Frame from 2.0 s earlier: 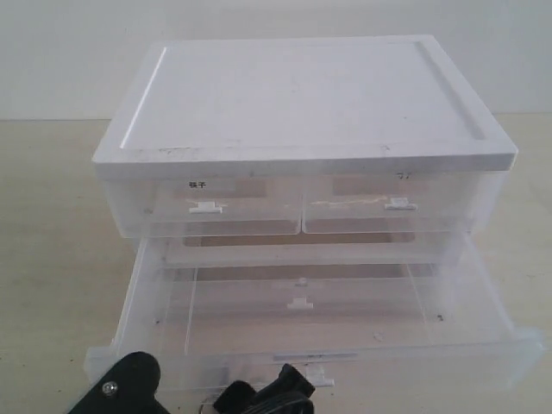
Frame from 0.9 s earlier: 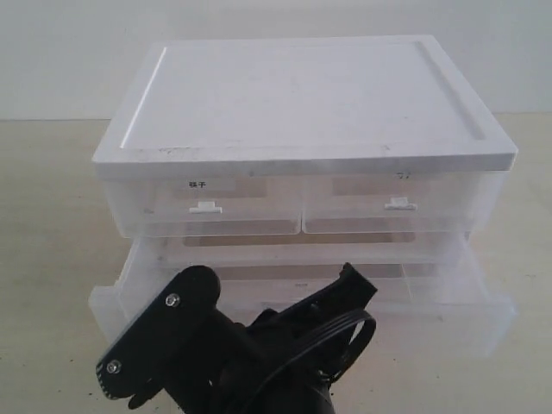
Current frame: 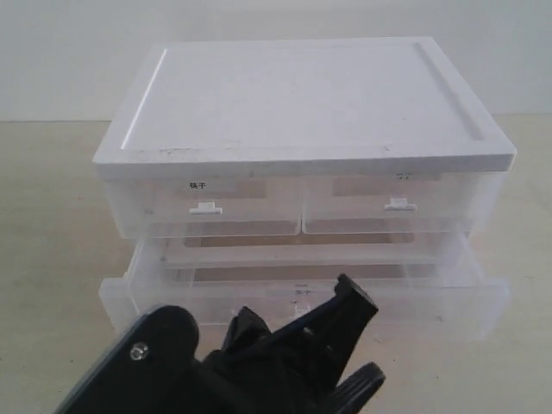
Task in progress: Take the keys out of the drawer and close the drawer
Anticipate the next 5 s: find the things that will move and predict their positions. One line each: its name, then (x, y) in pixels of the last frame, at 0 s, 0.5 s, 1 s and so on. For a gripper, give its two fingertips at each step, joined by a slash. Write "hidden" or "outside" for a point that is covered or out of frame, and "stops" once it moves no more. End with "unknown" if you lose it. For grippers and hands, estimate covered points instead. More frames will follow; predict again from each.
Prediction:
wide translucent plastic drawer: (304, 284) (304, 284) (302, 261) (302, 254) (301, 251) stops
bunch of keys with blue fob: hidden hidden (234, 401) (234, 401) (234, 401) (234, 401) (234, 401) (234, 401) (234, 401) hidden (241, 391)
robot's right gripper: (220, 336)/(220, 336) (229, 330)/(229, 330) (275, 286)/(275, 286) (299, 242)/(299, 242) (268, 295)/(268, 295) (317, 322)/(317, 322) (318, 283)/(318, 283) (254, 329)/(254, 329) (314, 294)/(314, 294) outside/(191, 395) outside/(242, 393)

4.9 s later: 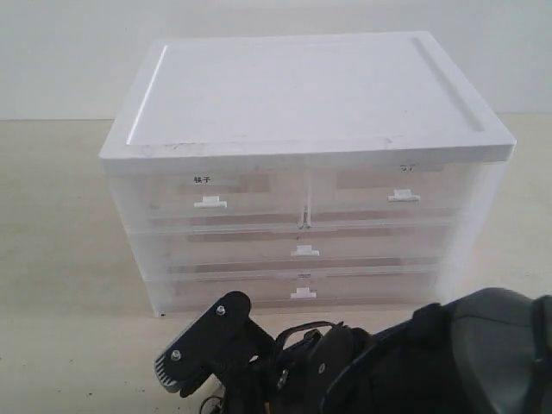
bunch of keys with blue fob: (234, 401) (273, 352) (296, 342) (310, 336) stops
robot's right gripper: outside/(239, 400) (267, 355)/(283, 341) (300, 330)/(308, 323) (248, 292)/(259, 285) (327, 195)/(341, 187) outside outside outside outside outside outside

